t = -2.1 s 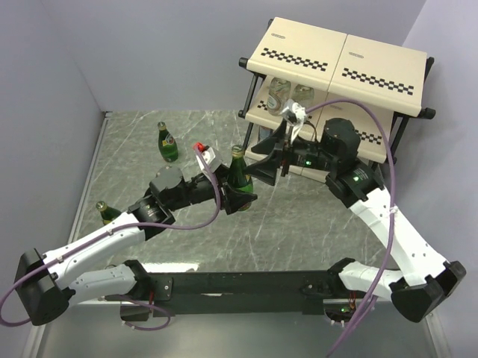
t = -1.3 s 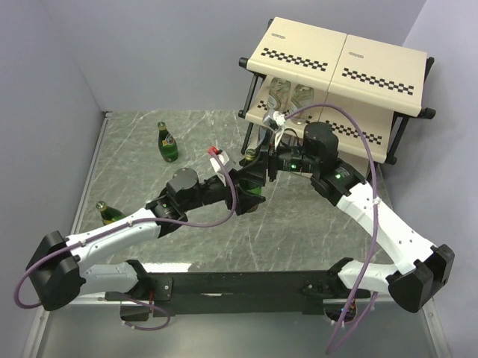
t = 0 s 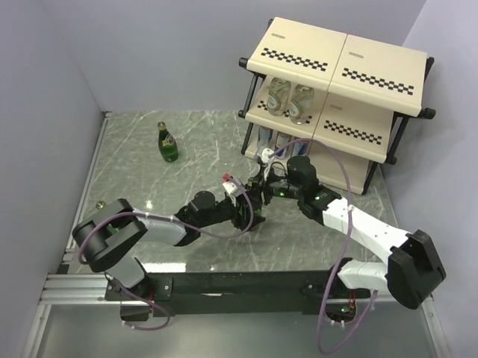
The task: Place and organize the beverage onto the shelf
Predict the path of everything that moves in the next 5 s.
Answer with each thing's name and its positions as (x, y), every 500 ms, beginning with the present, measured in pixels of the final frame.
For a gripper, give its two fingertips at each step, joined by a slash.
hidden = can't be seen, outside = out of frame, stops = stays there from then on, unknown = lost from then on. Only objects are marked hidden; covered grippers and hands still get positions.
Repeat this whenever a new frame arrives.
green glass bottle with red label: (253, 208) (252, 209) (252, 210) (251, 210) (251, 211) (251, 211) (251, 211) (251, 211) (251, 211) (249, 210) (242, 209)
robot's left gripper: (255, 205)/(264, 217) (252, 204)/(263, 216) (252, 205)/(264, 217) (247, 201)/(262, 213) (240, 206)/(255, 221) (233, 216)/(247, 232) (227, 217)/(243, 232) (236, 187)/(255, 202) (244, 188)/(259, 198) (251, 190)/(257, 194) (246, 191)/(251, 196)
robot's right gripper: (238, 196)/(243, 187) (237, 197)/(243, 188) (238, 198)/(244, 189) (239, 197)/(245, 189) (240, 197)/(246, 188) (240, 204)/(246, 193) (240, 202)/(247, 181) (276, 197)/(285, 175) (276, 215)/(282, 194) (274, 213)/(281, 192) (262, 219)/(269, 196)

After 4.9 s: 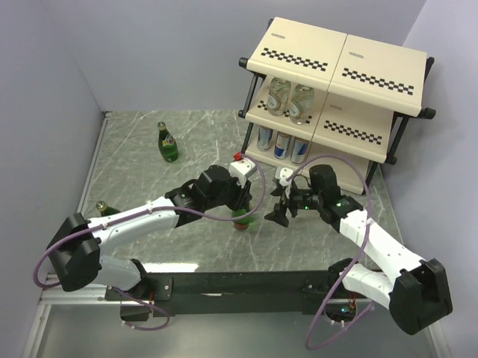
green glass bottle with red label: (241, 211) (243, 203) (244, 195) (246, 188) (247, 184) (249, 179) (249, 176) (249, 176) (250, 178) (269, 152) (308, 108)
robot's left gripper: (246, 192)/(251, 197) (247, 183)/(253, 189) (249, 176)/(255, 182) (251, 168)/(257, 173) (248, 163)/(254, 168) (247, 161)/(253, 166) (247, 160)/(254, 165) (246, 157)/(253, 162) (233, 133)/(257, 152) (183, 127)/(212, 144) (183, 166)/(210, 179)
robot's right gripper: (264, 216)/(270, 195) (251, 215)/(258, 192) (241, 209)/(248, 187) (232, 201)/(239, 180) (233, 197)/(242, 176) (233, 194)/(241, 174) (231, 189)/(239, 171) (230, 187)/(238, 169) (235, 195)/(243, 179) (252, 163)/(263, 148) (286, 114)/(305, 103)

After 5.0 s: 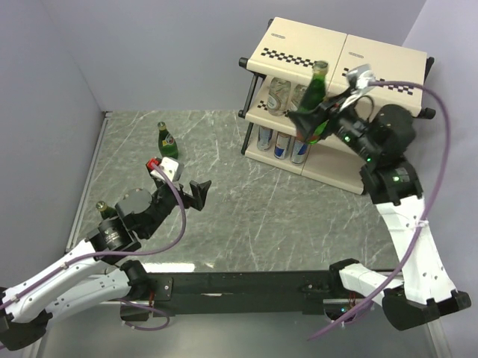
green glass bottle with red label: (312, 104) (362, 75) (401, 57) (409, 53) (407, 48) (360, 36) (344, 37) (335, 39) (336, 42) stops
robot's right gripper: (290, 110)/(310, 99) (340, 76)/(366, 73) (381, 56)/(409, 59) (395, 57)/(421, 63) (388, 46)/(413, 51) (342, 36)/(366, 37) (319, 37)/(343, 36) (316, 40)/(339, 38) (317, 43)/(341, 41) (318, 42)/(344, 39) (324, 30)/(354, 28)

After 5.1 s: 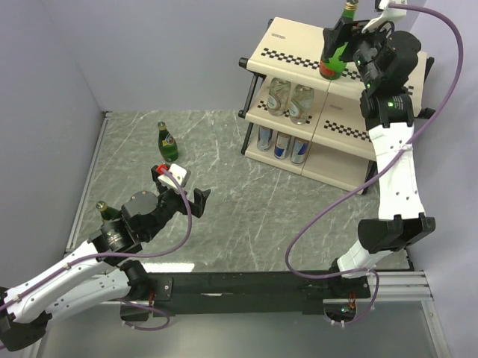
green glass bottle with yellow label: (167, 144) (167, 144) (167, 144) (167, 144) (167, 144) (167, 144) (167, 144) (167, 144) (170, 145) (199, 156) (222, 170)
robot's left gripper: (183, 174)/(209, 189) (182, 174)/(209, 189) (181, 174)/(208, 189) (167, 169)/(195, 176) (138, 156)/(164, 149) (148, 139)/(170, 137) (154, 125)/(173, 125) (158, 129)/(172, 129) (163, 129)/(170, 130) (192, 139)/(199, 141) (220, 159)/(227, 162)
robot's right gripper: (326, 29)/(355, 26) (335, 16)/(368, 12) (356, 16)/(396, 9) (305, 144)/(324, 123) (268, 182)/(275, 172) (264, 188)/(270, 176) (262, 191)/(267, 179) (262, 192)/(267, 180) (262, 193)/(267, 181) (258, 206)/(262, 189) (240, 201)/(250, 176)

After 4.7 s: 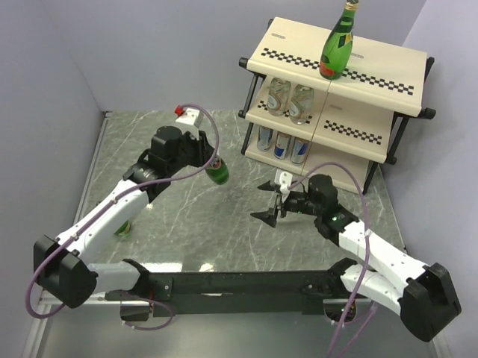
green glass bottle with yellow label: (214, 165) (230, 174) (240, 175) (245, 174) stops
robot's left gripper: (206, 148)/(214, 150) (227, 163)/(234, 166) (233, 156)/(240, 159) (239, 155)/(247, 158) stops
robot's right gripper: (250, 212)/(257, 187) (232, 190)/(244, 167) (229, 184)/(243, 164) (228, 180)/(242, 162) (228, 178)/(240, 163) (227, 180)/(239, 165) (229, 178)/(240, 163) (230, 178)/(241, 163) (230, 179)/(241, 162) (229, 181)/(241, 163) (230, 183)/(242, 166)

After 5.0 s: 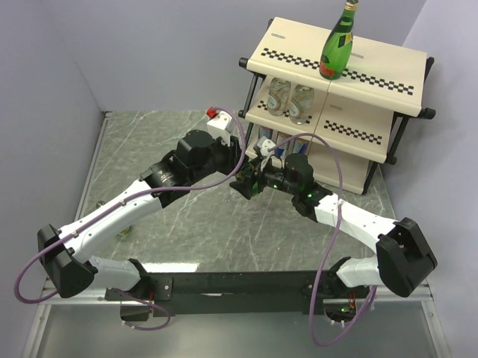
green glass bottle with yellow label: (247, 175) (247, 174) (252, 174) (262, 173) (289, 150) (332, 106) (365, 71) (376, 56) (376, 48) (375, 45) (373, 47)
robot's left gripper: (240, 154)/(247, 157) (240, 153)/(248, 156) (237, 135)/(255, 142) (218, 126)/(244, 136) (179, 147)/(208, 158) (179, 169)/(206, 182) stops
robot's right gripper: (230, 183)/(242, 166) (231, 182)/(241, 166) (239, 184)/(249, 170) (245, 178)/(256, 164) (266, 160)/(281, 146) (315, 102)/(340, 93) (350, 66)/(378, 65) (364, 49)/(391, 52) (360, 45)/(386, 50) (358, 43)/(383, 48) (356, 44)/(380, 49)

